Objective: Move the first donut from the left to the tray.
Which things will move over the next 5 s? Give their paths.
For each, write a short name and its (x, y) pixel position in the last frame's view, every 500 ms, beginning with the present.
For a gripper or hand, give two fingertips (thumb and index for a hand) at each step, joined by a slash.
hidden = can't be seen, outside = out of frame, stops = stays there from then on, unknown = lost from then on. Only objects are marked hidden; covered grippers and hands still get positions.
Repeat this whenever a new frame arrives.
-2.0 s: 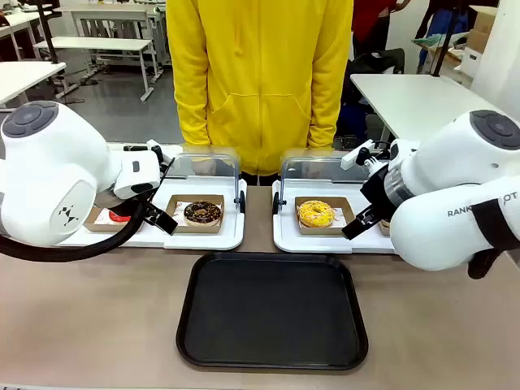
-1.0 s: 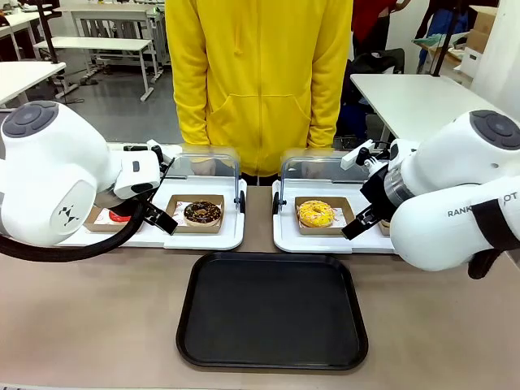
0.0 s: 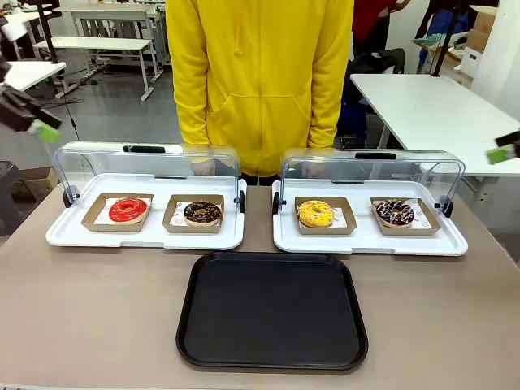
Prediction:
robot's left gripper: (58, 141)/(61, 127) (12, 152)/(25, 135) (1, 143)/(19, 126) stops
robot's right gripper: (500, 146)/(490, 158) outside outside stops

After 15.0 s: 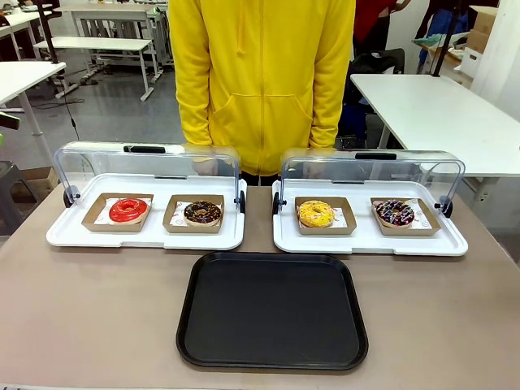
hand on the left: (214, 175)/(207, 183) (214, 175)/(207, 183) (165, 147)/(159, 161) (104, 114)/(99, 134) (101, 126)/(95, 149) stops
hand on the right: (305, 178)/(311, 185) (305, 178)/(311, 185) (303, 178)/(309, 185) (298, 177)/(304, 185) (291, 175)/(297, 184) (281, 173)/(285, 182) (287, 175)/(292, 184) (301, 179)/(308, 187) stops
robot's left gripper: (1, 142)/(18, 125) (1, 142)/(18, 125) (1, 142)/(18, 125) (1, 142)/(18, 125) (1, 142)/(18, 125) (1, 142)/(18, 125) (2, 143)/(19, 126) (42, 169)/(56, 147) (74, 203)/(83, 177) (85, 221)/(95, 192) (89, 227)/(99, 199)

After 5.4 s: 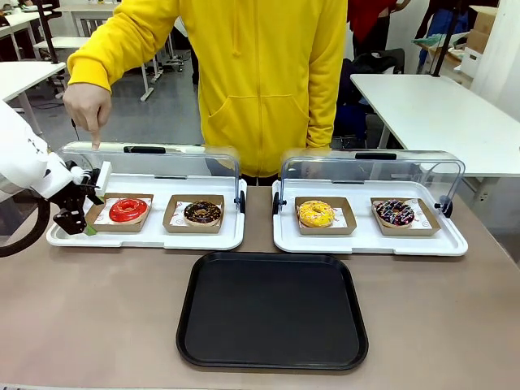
red donut in cardboard box: (119, 212) (119, 212) (119, 212) (118, 204) (117, 196) (131, 195) (166, 204) (202, 214) (226, 233) (250, 253) (270, 272)
hand on the left: (102, 125)/(96, 148) (103, 125)/(96, 148) (103, 125)/(96, 148) (143, 144)/(137, 161) (184, 163)/(177, 174) (209, 174)/(202, 182) (211, 175)/(204, 182) (213, 175)/(206, 183) outside outside outside
robot's left gripper: (91, 232)/(101, 204) (94, 231)/(98, 221) (93, 232)/(98, 222) (95, 229)/(96, 229) (96, 226)/(96, 226) (92, 202)/(92, 202) (122, 214)/(122, 214) (175, 235)/(175, 234) (220, 274)/(220, 273) (230, 287)/(230, 287) (237, 293)/(238, 292)

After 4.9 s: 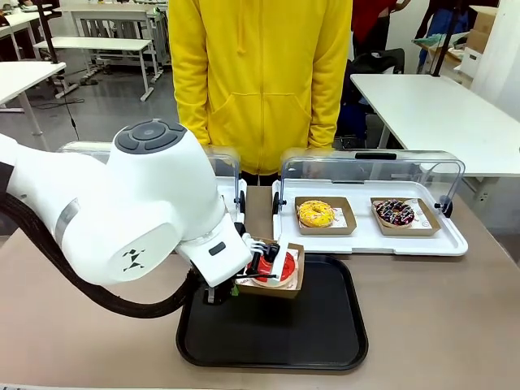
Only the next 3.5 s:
red donut in cardboard box: (269, 269) (276, 283) (276, 297) stops
robot's left gripper: (235, 290)/(235, 290) (244, 306)/(244, 305) (246, 324)/(246, 323) (247, 330)/(247, 329) (248, 338)/(250, 322) (242, 325)/(249, 286) (238, 323)/(247, 277) (239, 324)/(248, 278)

